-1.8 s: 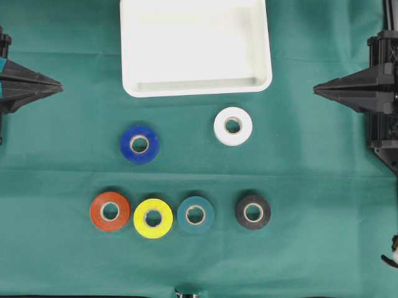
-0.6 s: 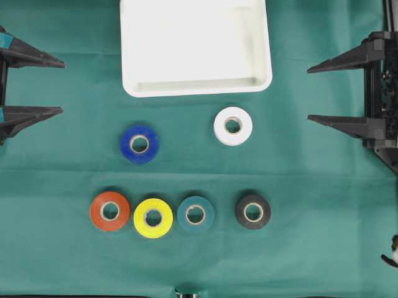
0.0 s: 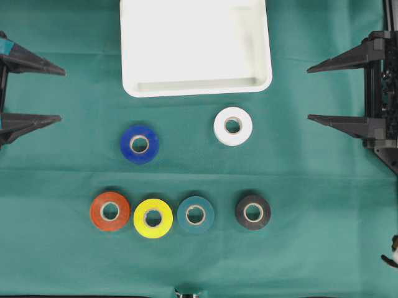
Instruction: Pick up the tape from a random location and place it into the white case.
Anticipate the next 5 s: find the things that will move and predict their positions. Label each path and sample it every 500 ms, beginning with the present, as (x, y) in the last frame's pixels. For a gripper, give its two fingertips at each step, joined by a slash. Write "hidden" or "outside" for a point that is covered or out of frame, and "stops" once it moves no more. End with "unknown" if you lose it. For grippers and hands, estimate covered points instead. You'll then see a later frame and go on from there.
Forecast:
robot's left gripper: (65, 67)/(58, 123) (66, 70)/(58, 127) (112, 89)/(102, 145) (139, 102)/(128, 159) (139, 110)/(130, 164) (139, 120)/(131, 171) (133, 120)/(127, 170) (132, 120)/(126, 169) (129, 126)/(125, 172) (137, 134)/(133, 176) (140, 137)/(136, 177)
robot's right gripper: (315, 121)/(312, 66) (315, 122)/(312, 66) (315, 121)/(312, 66) (315, 122)/(312, 67) (315, 122)/(311, 67) (314, 122)/(311, 67) (311, 123)/(308, 69) (309, 124)/(306, 70) (308, 124)/(305, 71) (306, 125)/(303, 72) (305, 125)/(302, 72)

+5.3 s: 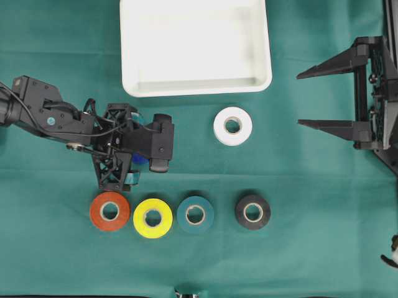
blue tape roll: (139, 144) (139, 144) (139, 144) (138, 143) (136, 140) (130, 129) (124, 119) (119, 111) (118, 110) (118, 96) (116, 73)
robot's left gripper: (142, 139)/(139, 178) (143, 140)/(139, 179) (140, 154)/(139, 164) (139, 154)/(139, 164) (137, 152)/(136, 162) (135, 147)/(134, 157) (129, 134)/(127, 146) (121, 123)/(119, 136) (120, 123)/(119, 136) (121, 115)/(120, 129) (121, 62)/(122, 74)

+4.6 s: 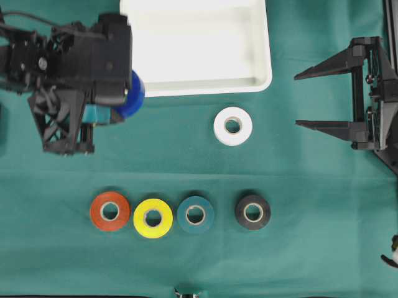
blue tape roll: (119, 92) (115, 67) (110, 43) (116, 22) (161, 17) (192, 5) (196, 6) (189, 15) (183, 27) (184, 37) (185, 43)
robot's left gripper: (123, 106)/(122, 119) (116, 47)/(118, 59) (109, 36)/(112, 48) (122, 38)/(125, 49) (177, 24)/(179, 36) (205, 13)/(207, 25) (203, 13)/(205, 25) (198, 23)/(200, 34) (190, 33)/(192, 43) (191, 45)/(194, 54) (188, 30)/(198, 68)

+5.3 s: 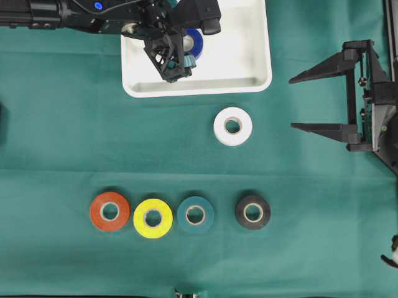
robot's left gripper: (188, 30)/(198, 67) (183, 10)/(194, 52) outside/(186, 31) outside/(182, 33) (186, 54)/(185, 108) (178, 69)/(175, 123) (125, 63)/(121, 118) (79, 65)/(75, 119) (76, 75)/(73, 125) stops
robot's right gripper: (297, 128)/(294, 77) (297, 128)/(294, 77) (297, 128)/(294, 77) (297, 128)/(294, 77) (297, 128)/(294, 77) (297, 128)/(294, 77) (297, 128)/(294, 77) (297, 128)/(295, 77) (297, 128)/(295, 77) (299, 138)/(294, 87) (313, 181)/(297, 131)

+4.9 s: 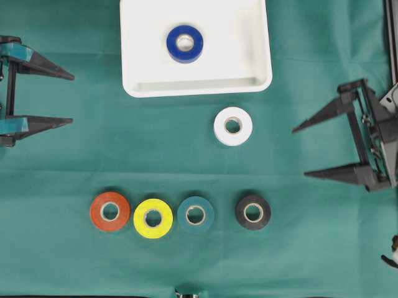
robot's right gripper: (311, 176)/(296, 126) (313, 182)/(297, 132) (300, 185)/(285, 136) (243, 202)/(228, 152) (189, 217)/(175, 166) (180, 220)/(166, 169) (186, 215)/(175, 166) (191, 208)/(184, 161) (193, 206)/(187, 158) (194, 205)/(187, 158) (193, 210)/(188, 166)

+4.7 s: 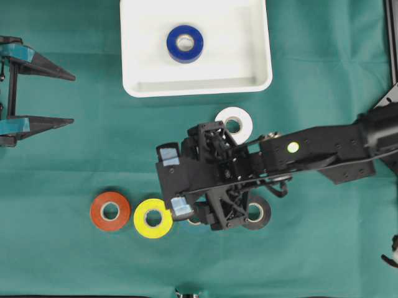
teal tape roll: (195, 215) (195, 215) (195, 215) (195, 215) (196, 214) (196, 212) (196, 210) (197, 209) (198, 206) (199, 204) (201, 201)
robot's right gripper: (193, 207)/(187, 160) (193, 216)/(188, 173) (194, 217)/(189, 177) (198, 216)/(195, 177) (197, 215)/(194, 178) (196, 208)/(194, 185) (196, 205)/(195, 188) (196, 204)/(194, 189) (193, 203)/(192, 187) (200, 194)/(199, 176) (206, 190)/(205, 171)

